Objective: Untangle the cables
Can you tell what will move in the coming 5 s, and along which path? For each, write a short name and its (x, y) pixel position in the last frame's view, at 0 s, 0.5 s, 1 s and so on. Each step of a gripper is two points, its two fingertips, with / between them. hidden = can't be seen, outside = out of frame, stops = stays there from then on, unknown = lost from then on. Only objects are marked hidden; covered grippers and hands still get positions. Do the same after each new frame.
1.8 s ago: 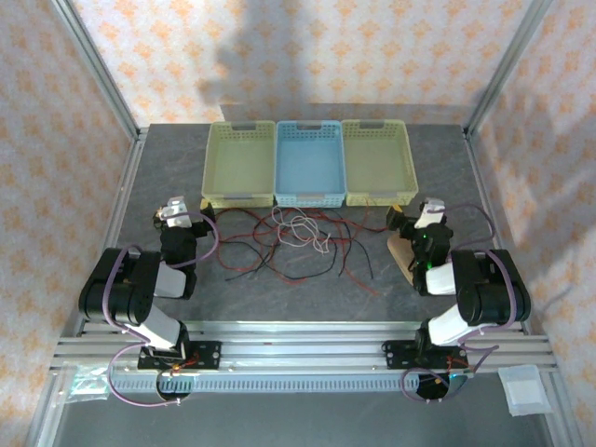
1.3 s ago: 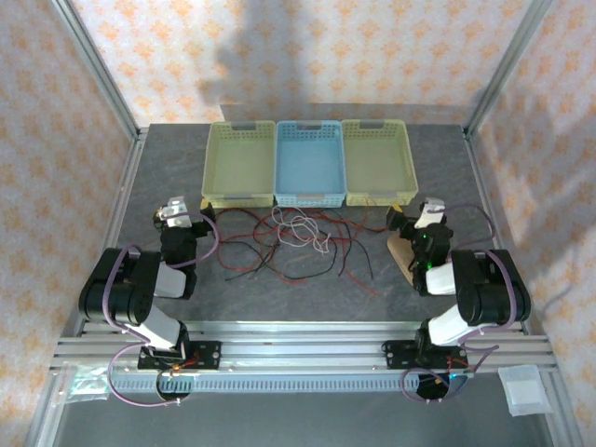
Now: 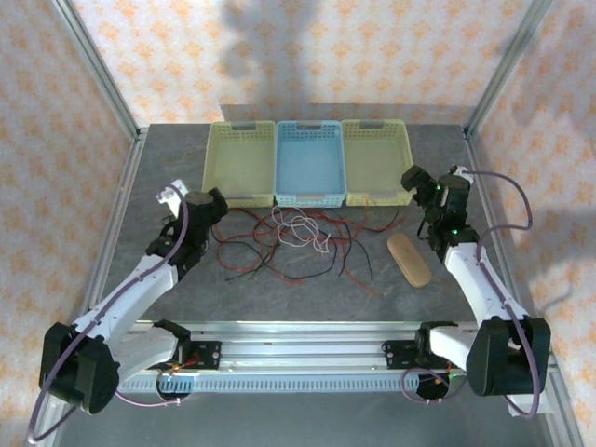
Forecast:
long white cable: (298, 228) (298, 228) (298, 228) (298, 228) (298, 228) (298, 228) (298, 228) (298, 228) (299, 228) (304, 228) (315, 231)
robot's left gripper: (180, 212)/(210, 194) (230, 214)/(262, 203) (254, 211)/(285, 202) (257, 214)/(287, 204) (263, 215)/(294, 208) (261, 226)/(289, 218) (263, 227)/(291, 219) (270, 241)/(296, 233) (263, 242)/(285, 232) (264, 231)/(287, 224) (279, 233)/(294, 230)
robot's right gripper: (414, 172)/(438, 193) (367, 188)/(395, 202) (334, 220)/(358, 223) (342, 246)/(357, 247) (352, 245)/(365, 245) (331, 237)/(342, 238) (325, 229)/(337, 231) (317, 230)/(330, 232) (326, 236)/(330, 236) (338, 223)/(338, 223) (367, 224)/(367, 224)

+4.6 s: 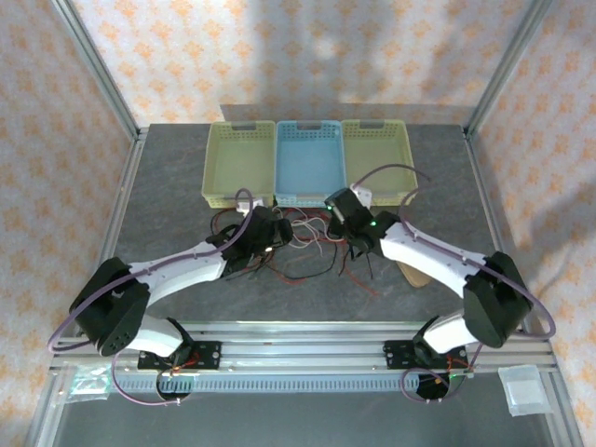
long white cable: (305, 228) (317, 231) (322, 234) (322, 234) (322, 234) (322, 234) (322, 234) (322, 234) (322, 234) (322, 234) (321, 223)
short white cable: (310, 237) (317, 243) stops
robot's left gripper: (266, 232)/(286, 227) (285, 230)/(299, 228) (310, 248)/(316, 247) (305, 248)/(312, 247) (305, 240)/(311, 239) (304, 242)/(310, 241) (306, 241)/(311, 240) (305, 241)/(311, 240) (306, 241)/(309, 240) (308, 240)/(308, 240) (301, 212)/(301, 211)
robot's right gripper: (344, 222)/(344, 222) (368, 223)/(369, 223) (369, 216)/(369, 216) (369, 219)/(369, 219) (369, 219)/(369, 219) (369, 220)/(369, 220) (369, 220)/(369, 220) (368, 220)/(368, 220) (368, 220)/(368, 220) (368, 220)/(368, 220) (369, 207)/(369, 207)

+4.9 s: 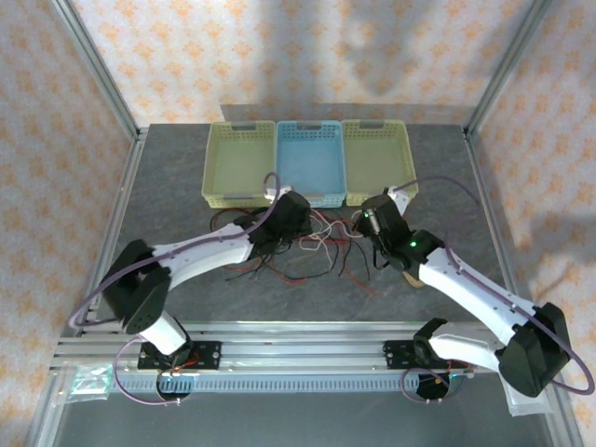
long white cable: (323, 228) (314, 204) (309, 182) (300, 172) (290, 160) (281, 147) (277, 174) (273, 200) (258, 212) (247, 213) (244, 212)
short white cable: (321, 245) (319, 236) (310, 211) (302, 204) (284, 197) (268, 188) (278, 213) (284, 236) (279, 241) stops
robot's left gripper: (303, 220)/(303, 220) (269, 186)/(269, 186) (236, 157)/(236, 157) (182, 159)/(182, 158) (153, 165)/(153, 165) (134, 161)/(134, 161) (159, 161)/(159, 161) (187, 156)/(187, 156) (206, 153)/(206, 153) stops
robot's right gripper: (369, 215)/(369, 215) (378, 181)/(378, 181) (402, 157)/(402, 157) (426, 158)/(426, 158) (438, 150)/(438, 150) (434, 124)/(434, 124) (408, 131)/(408, 131) (381, 197)/(382, 197) (378, 196)/(399, 204) (287, 232)/(301, 229) (268, 234)/(279, 231)

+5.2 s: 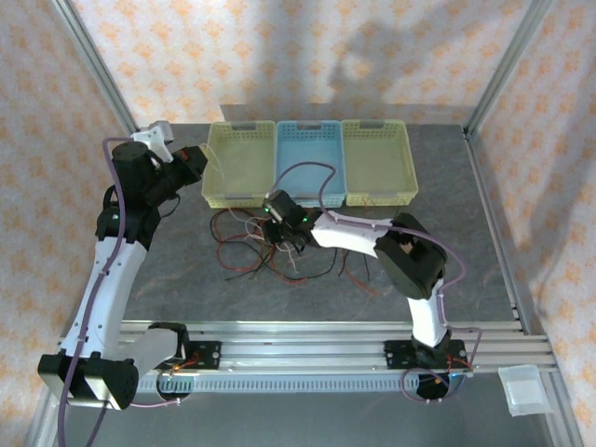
long white cable: (244, 211) (244, 210) (237, 203) (243, 212) (250, 222) (259, 239) (254, 240) (250, 241) (250, 241) (245, 235) (233, 221)
short white cable: (277, 241) (277, 241) (277, 239) (283, 247) (288, 255) (296, 264) (292, 264) (292, 264) (292, 264) (290, 255) (287, 233)
robot's left gripper: (204, 150)/(204, 150) (203, 150)/(203, 150) (186, 146)/(187, 146) (153, 146)/(153, 146) (173, 144)/(173, 144) (192, 179)/(192, 179) (196, 188)/(196, 188) (190, 188)/(190, 188) (188, 187)/(188, 187) (187, 187)/(187, 187) (173, 177)/(173, 176)
robot's right gripper: (268, 231)/(277, 229) (273, 231)/(275, 230) (279, 213)/(279, 213) (324, 178)/(324, 178) (329, 196)/(329, 196) (317, 264)/(321, 263) (297, 235)/(308, 231) (267, 273)/(275, 267) (275, 271)/(282, 267) (279, 270)/(280, 269) (282, 237)/(282, 237)

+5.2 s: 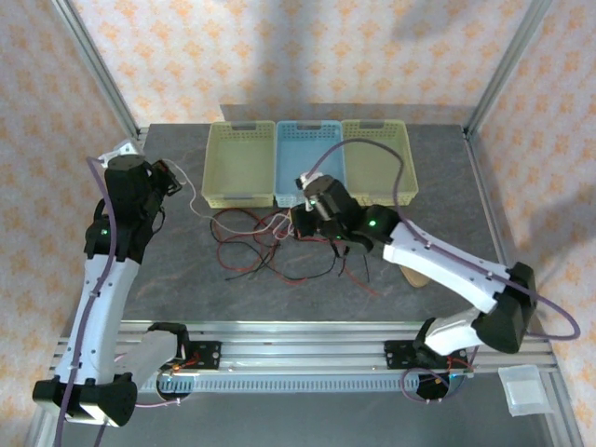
long white cable: (228, 215) (236, 196) (212, 207) (181, 179) (169, 125) (197, 95) (225, 101) (236, 123) (237, 142) (235, 156) (235, 166)
short white cable: (286, 223) (318, 194) (363, 211) (382, 201) (374, 183) (375, 179) (375, 180) (375, 180) (376, 180) (377, 177) (337, 169)
robot's left gripper: (162, 168)/(162, 168) (135, 162)/(135, 162) (112, 176)/(112, 176) (113, 104)/(113, 103) (127, 19)/(127, 18) outside (178, 24)/(178, 24) (210, 64)/(210, 64) (231, 106)/(231, 106) (209, 125)/(212, 123) (192, 143)/(206, 134)
robot's right gripper: (294, 213)/(294, 213) (339, 179)/(339, 179) (387, 193)/(387, 193) (381, 173)/(381, 173) (372, 165)/(372, 165) (373, 163)/(373, 163) (373, 163)/(373, 163) (373, 163)/(373, 163) (375, 160)/(376, 160) (376, 160)/(376, 160) (335, 153)/(335, 153)

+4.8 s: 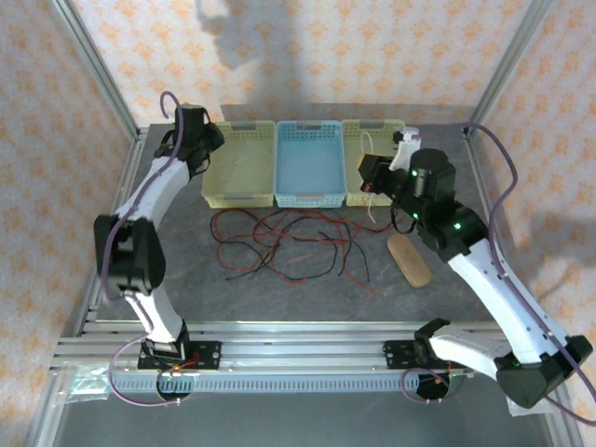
short white cable: (368, 174) (296, 157) (253, 144) (240, 144) (237, 152) (236, 161) stops
robot's left gripper: (203, 139)/(213, 133) (174, 174)/(201, 157) (170, 205)/(200, 186) (169, 209)/(199, 191) (176, 217)/(205, 199) (178, 216)/(208, 199) (214, 225)/(245, 216) (240, 239)/(266, 228) (196, 234)/(213, 213) (198, 238)/(215, 218) (198, 240)/(215, 220)
robot's right gripper: (363, 156)/(363, 156) (285, 145)/(286, 145) (236, 116)/(236, 116) (233, 118)/(233, 118) (232, 136)/(240, 138) (235, 135)/(246, 136) (293, 167)/(302, 167) (307, 225)/(317, 223) (272, 225)/(281, 220) (263, 222)/(273, 215) (264, 225)/(272, 220)

